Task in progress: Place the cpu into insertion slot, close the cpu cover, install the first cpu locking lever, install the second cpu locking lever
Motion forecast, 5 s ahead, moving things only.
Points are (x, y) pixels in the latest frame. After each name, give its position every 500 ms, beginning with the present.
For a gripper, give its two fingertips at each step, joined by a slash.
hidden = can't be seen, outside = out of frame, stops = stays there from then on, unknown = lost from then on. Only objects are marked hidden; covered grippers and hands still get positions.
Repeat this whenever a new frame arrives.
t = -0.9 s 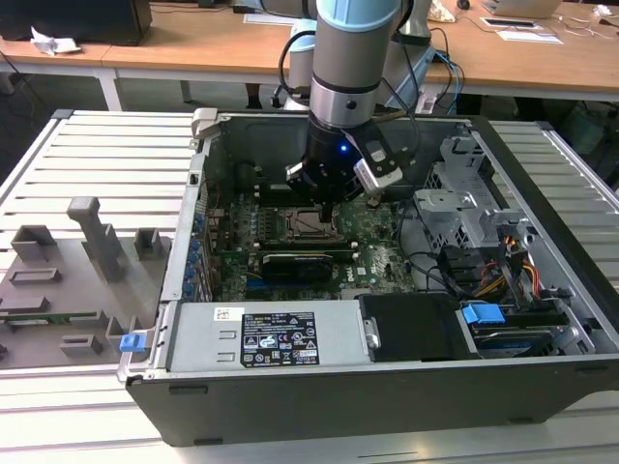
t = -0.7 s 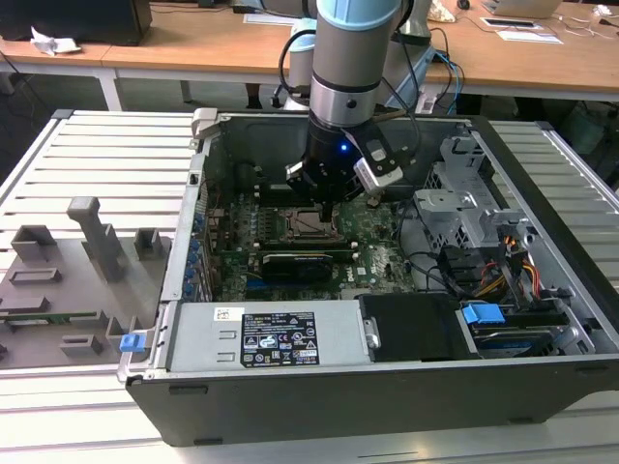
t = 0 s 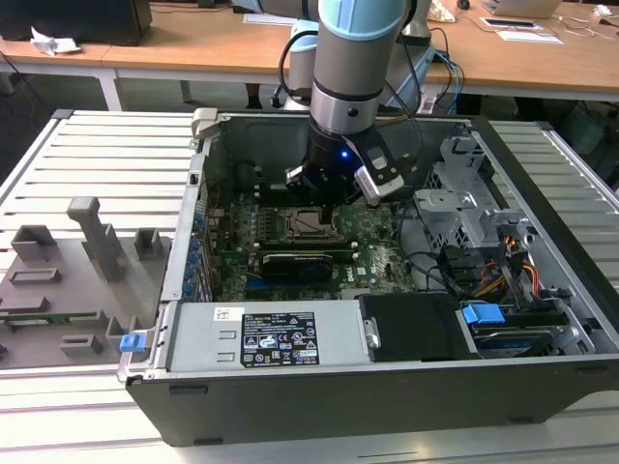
gripper: (326, 222)/(325, 222) (326, 224)/(325, 224) (326, 224)/(325, 224) (325, 228)/(325, 228) (324, 230)/(323, 230) (320, 230)/(320, 230) (317, 231)/(317, 231) (311, 233)/(310, 233) (307, 235)/(307, 235) (299, 235)/(299, 235) (296, 236)/(295, 236)

